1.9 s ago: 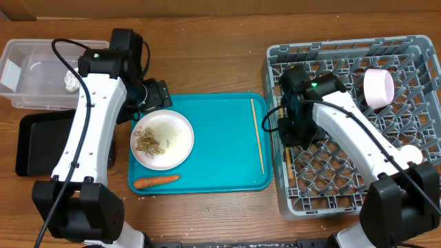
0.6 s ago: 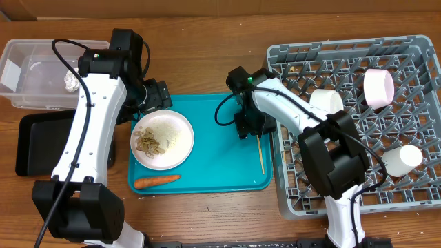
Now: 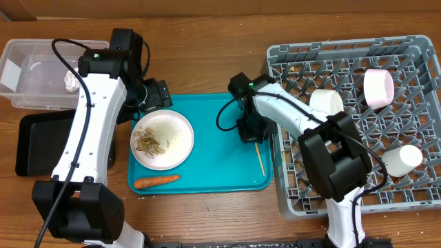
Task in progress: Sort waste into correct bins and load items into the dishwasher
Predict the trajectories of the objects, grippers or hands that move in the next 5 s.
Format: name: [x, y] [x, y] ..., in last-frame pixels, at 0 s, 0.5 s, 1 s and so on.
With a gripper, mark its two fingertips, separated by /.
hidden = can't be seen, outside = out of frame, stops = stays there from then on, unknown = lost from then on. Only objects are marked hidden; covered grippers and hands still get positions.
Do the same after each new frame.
wooden chopstick: [256, 139] [267, 114] [292, 140] [284, 141] stops
pale pink plate: [162, 140] [162, 140] [162, 140] [162, 140] [162, 140] [162, 140] [162, 140] [163, 140] [161, 141] [156, 140] [139, 131]
rice and peanut scraps: [156, 141] [156, 141] [156, 141] [156, 141] [156, 141] [156, 141] [156, 141] [156, 141] [155, 141] [150, 140] [133, 133]
robot's left gripper: [135, 117]/[166, 105] [135, 117]/[166, 105] [135, 118]/[166, 106] [135, 118]/[167, 106] [168, 118]/[201, 113] [184, 133]/[214, 129] [191, 141]/[211, 139] [192, 140]/[203, 139] [193, 141]/[194, 141] [188, 142]/[188, 142] [187, 133]/[187, 134]
robot's right gripper: [257, 143]/[257, 143] [268, 107]/[268, 107] [291, 135]/[292, 135] [286, 130]/[300, 128] [337, 106]/[363, 111] [356, 106]/[380, 115] stops

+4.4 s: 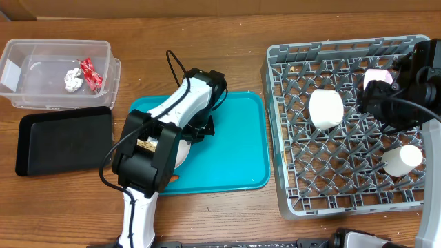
pale pink plate: [160, 141] [142, 133] [124, 125] [104, 119] [84, 120] [79, 119] [80, 117] [82, 114] [81, 113] [80, 116] [116, 111]
rice and peanut scraps: [154, 142] [136, 134] [119, 127] [98, 121] [80, 129] [76, 136] [76, 140] [78, 141] [80, 141] stops
robot's left gripper: [189, 143]/[189, 143] [187, 136]/[187, 136] [182, 126]/[182, 126] [135, 108]/[135, 108] [111, 102]/[112, 101] [99, 99]/[99, 99] [91, 101]/[91, 101] [88, 101]/[88, 100] [89, 104]/[89, 104] [78, 107]/[78, 107] [106, 105]/[106, 105]

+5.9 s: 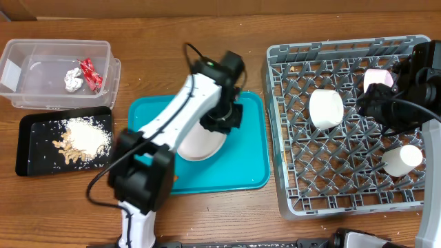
pale pink plate: [198, 132] [200, 134] [202, 136] [207, 128] [219, 108] [231, 87] hidden hidden hidden hidden hidden
robot's left gripper: [228, 133]/[228, 133] [193, 127]/[226, 127] [91, 115]/[123, 90] [76, 121]/[105, 92] [75, 121]/[105, 93] [75, 122]/[105, 93] [73, 119]/[103, 90] [69, 108]/[98, 80] stops
robot's right gripper: [356, 110]/[380, 119] [344, 98]/[380, 112] [261, 91]/[291, 87] [217, 126]/[241, 122] [231, 138]/[233, 138] [256, 106]/[256, 106] [349, 46]/[349, 46] outside outside outside [410, 92]/outside

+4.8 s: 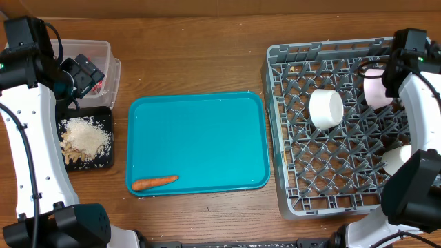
robot's left gripper: [69, 108]/[97, 79] [69, 108]/[97, 79] [70, 112]/[99, 83] [123, 128]/[156, 104] [154, 161]/[180, 135] [158, 182]/[175, 154] [160, 188]/[175, 159] [161, 178]/[170, 160] [161, 171]/[165, 165] [160, 171]/[162, 168] [148, 165]/[149, 163]
robot's right gripper: [419, 94]/outside [397, 87]/[435, 103] [354, 72]/[388, 87] [343, 100]/[377, 115] stops

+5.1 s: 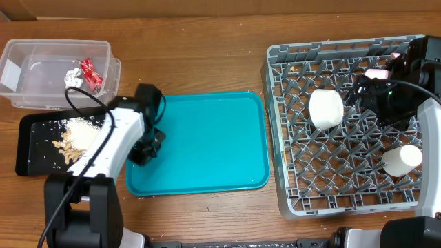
robot's left gripper: [144, 159]/[146, 157] [108, 145]/[109, 143] [75, 143]/[76, 140] [84, 149]/[85, 145] [77, 145]/[87, 131] [127, 133]/[163, 123] [115, 141]/[153, 129] [104, 177]/[140, 158] stops
robot's right gripper: [343, 102]/[377, 118] [345, 102]/[379, 118] [345, 102]/[379, 117] [344, 104]/[379, 120] [345, 105]/[379, 120] [333, 111]/[367, 124] [339, 110]/[377, 118] [339, 155]/[382, 158] [339, 156]/[382, 159] [337, 135]/[382, 131] [325, 142]/[367, 135]

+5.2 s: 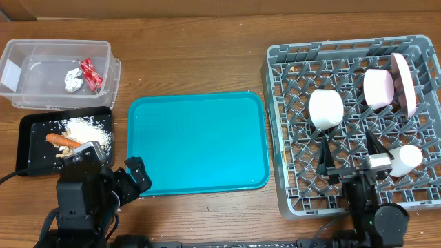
robot's left gripper: [104, 179]/[140, 160] [104, 179]/[141, 160] [104, 179]/[141, 160] [104, 179]/[141, 160] [105, 176]/[140, 158] [113, 151]/[147, 143] [117, 147]/[155, 145] stops
robot's right gripper: [321, 138]/[363, 131] [311, 144]/[349, 136] stops

